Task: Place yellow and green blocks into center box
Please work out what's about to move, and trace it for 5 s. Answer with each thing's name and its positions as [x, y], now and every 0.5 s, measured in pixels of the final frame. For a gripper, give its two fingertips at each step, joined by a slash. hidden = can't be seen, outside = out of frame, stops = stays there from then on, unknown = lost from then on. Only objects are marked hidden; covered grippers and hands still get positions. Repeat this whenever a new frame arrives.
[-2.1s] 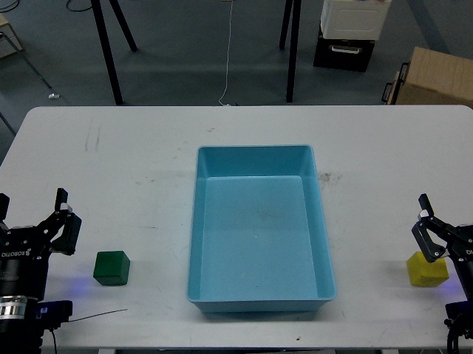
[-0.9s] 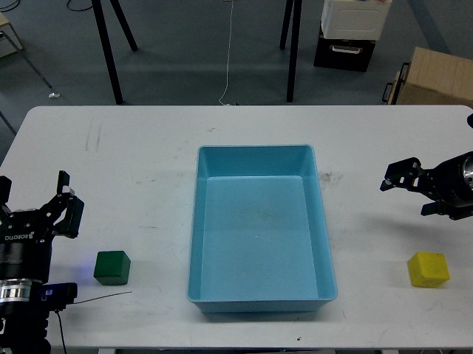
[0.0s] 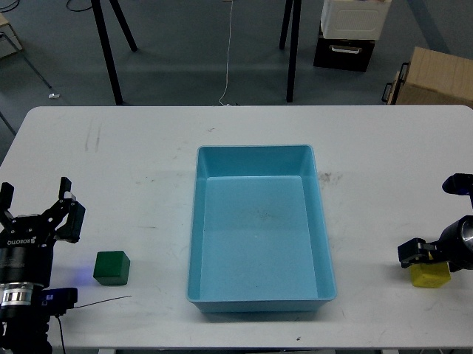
yellow block: [429, 270] [424, 270] [300, 230] [260, 234] [255, 243] stops
robot's left gripper: [14, 182]/[67, 179] [15, 186]/[68, 182] [25, 186]/[77, 183] [26, 188]/[78, 185] [27, 186]/[79, 183] [29, 180]/[81, 179] [27, 158]/[81, 157] [20, 147]/[75, 146] outside outside [201, 128]/[165, 140]
robot's right gripper: [407, 261]/[441, 265] [415, 261]/[416, 261] [287, 188]/[288, 188] [233, 230]/[276, 231] [246, 163]/[287, 179] outside/[323, 52] outside outside outside outside/[453, 199] outside/[439, 196]

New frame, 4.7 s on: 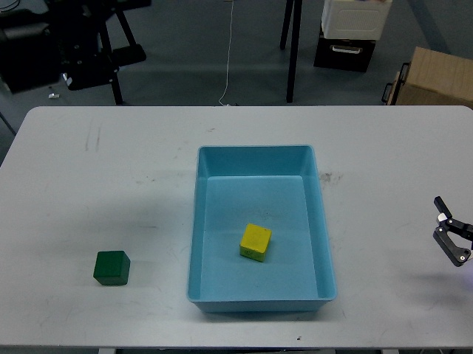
green block: [112, 268] [112, 268] [112, 268] [112, 268] [110, 268] [118, 235] [180, 213] [253, 223] [274, 251] [292, 265] [296, 267]
robot's left gripper: outside/[129, 44] [167, 204]/[126, 198] [144, 246]/[106, 237] [134, 256]/[96, 247] [125, 265]/[89, 256] [97, 265]/[97, 265] [189, 175]/[189, 175] [264, 238]/[249, 224] [269, 228]/[242, 208] [343, 78]/[297, 94] outside
robot's right gripper: outside/[441, 198] outside/[435, 196] outside/[429, 195] outside/[427, 197] outside/[426, 198] outside/[425, 201] outside/[426, 201] outside/[432, 204] outside/[432, 208] outside/[444, 204] outside/[459, 194]

